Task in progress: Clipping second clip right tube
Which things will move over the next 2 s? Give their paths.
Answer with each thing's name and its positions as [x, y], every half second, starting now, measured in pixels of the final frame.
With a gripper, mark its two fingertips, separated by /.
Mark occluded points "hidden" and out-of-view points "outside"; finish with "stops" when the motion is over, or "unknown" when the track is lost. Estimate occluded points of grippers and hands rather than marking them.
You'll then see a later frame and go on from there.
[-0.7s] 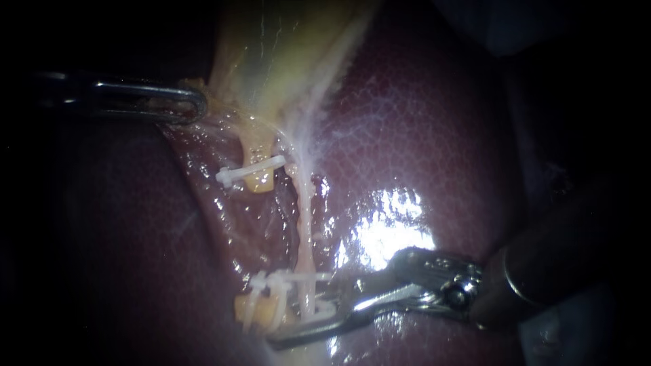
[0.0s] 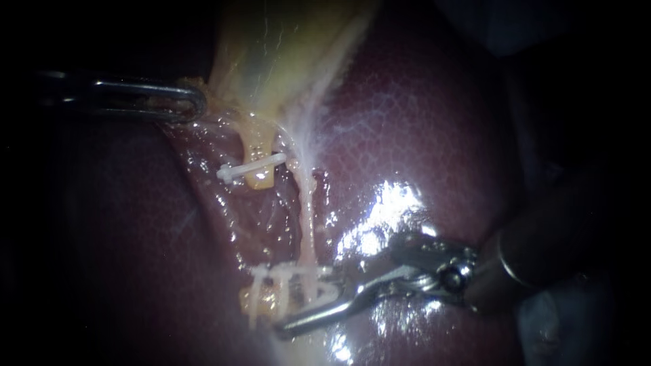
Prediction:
white surgical clip: [307, 290] [309, 257] [307, 258] [310, 254] [308, 264]
right gripper: [276, 332]/[279, 267] [279, 286]/[284, 239] [275, 289]/[279, 240] [278, 286]/[281, 237] [276, 295]/[276, 247]

